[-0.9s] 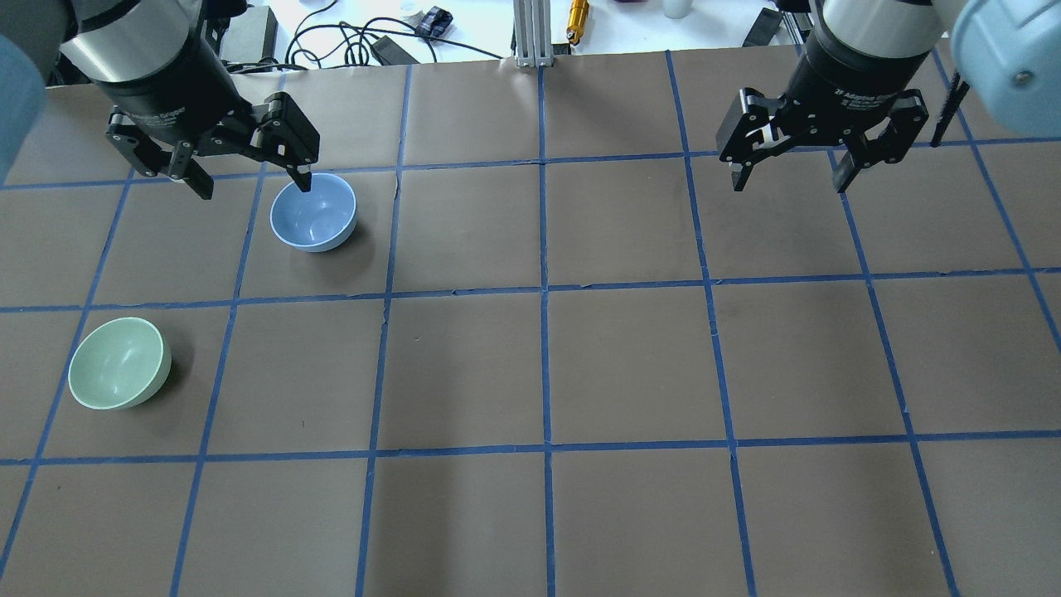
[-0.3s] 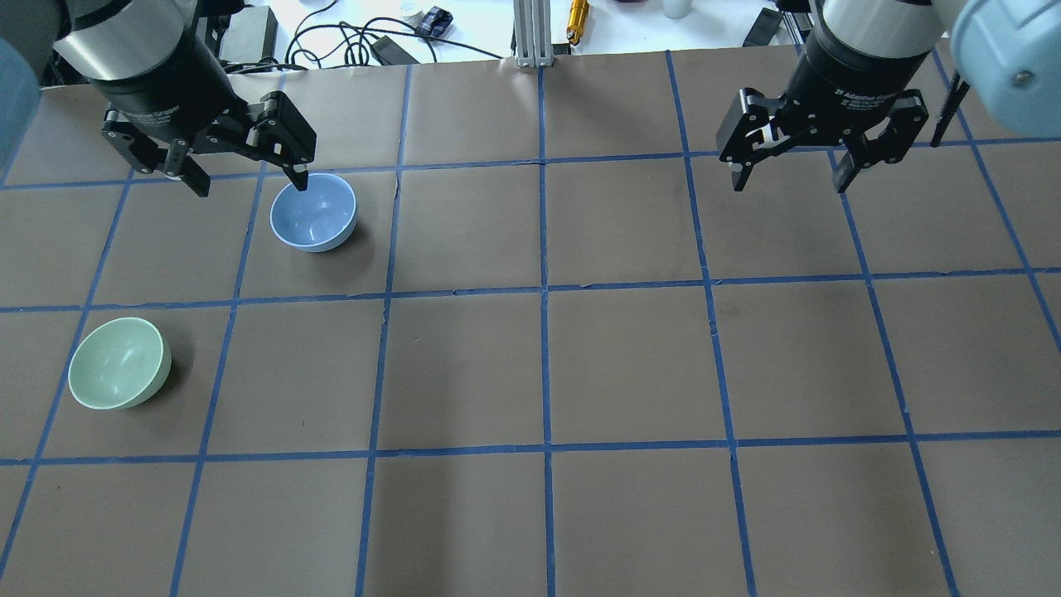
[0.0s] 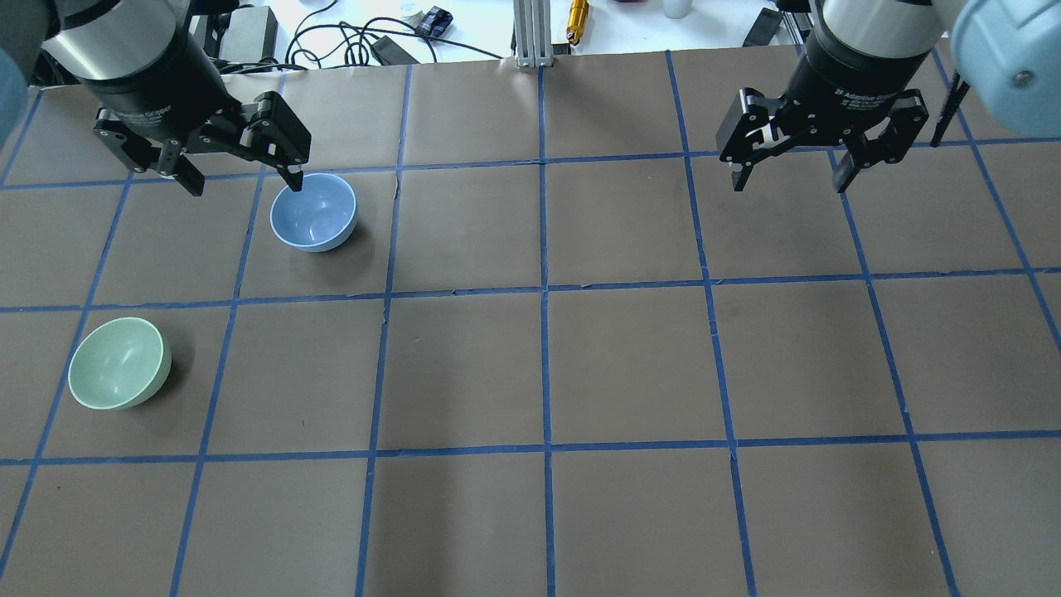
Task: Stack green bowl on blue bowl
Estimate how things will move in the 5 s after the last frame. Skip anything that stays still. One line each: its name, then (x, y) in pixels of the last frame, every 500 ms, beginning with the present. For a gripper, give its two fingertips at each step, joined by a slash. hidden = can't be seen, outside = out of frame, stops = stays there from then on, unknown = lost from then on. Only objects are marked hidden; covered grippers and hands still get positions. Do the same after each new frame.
green bowl: (119, 363) (119, 363) (119, 363) (119, 363) (119, 363) (120, 363) (120, 345) (124, 285) (197, 237) (269, 192) (299, 191)
robot's left gripper: (205, 189)/(295, 185) (143, 214)/(227, 211) (63, 270)/(137, 264) (37, 346)/(98, 344) (45, 362)/(101, 365) (75, 370)/(102, 372) (89, 362)/(93, 362) (86, 270)/(89, 270) (156, 219)/(159, 219) (232, 202)/(235, 201) (272, 199)/(275, 198)

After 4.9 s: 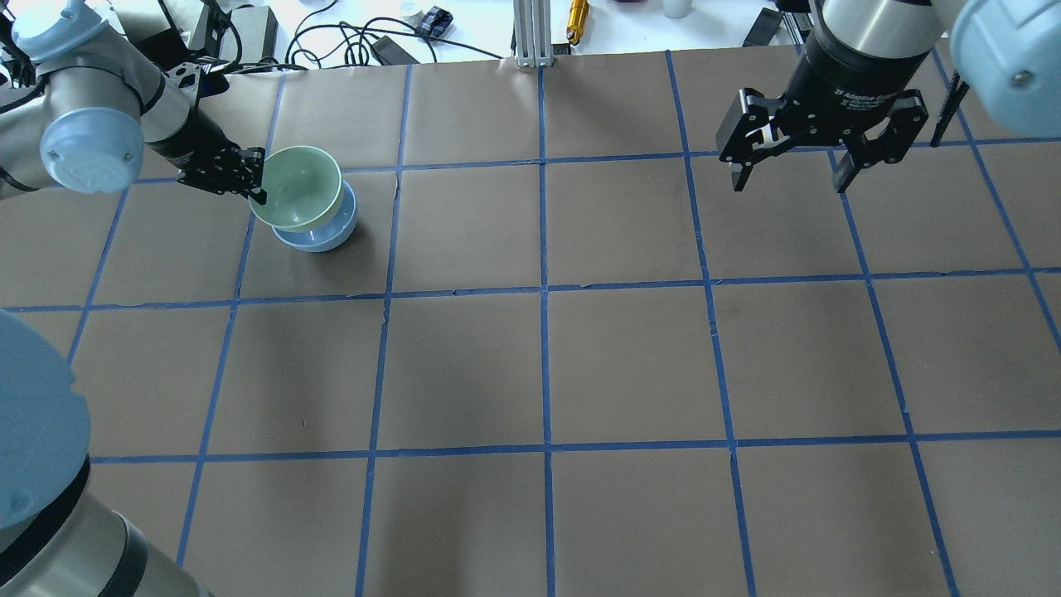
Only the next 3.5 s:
robot's left gripper: (265, 199)/(268, 199) (273, 203)/(276, 203) (272, 208)/(276, 207) (249, 201)/(289, 197) (263, 178)/(324, 174) (252, 177)/(328, 171) (217, 200)/(304, 189) (220, 197)/(307, 185)

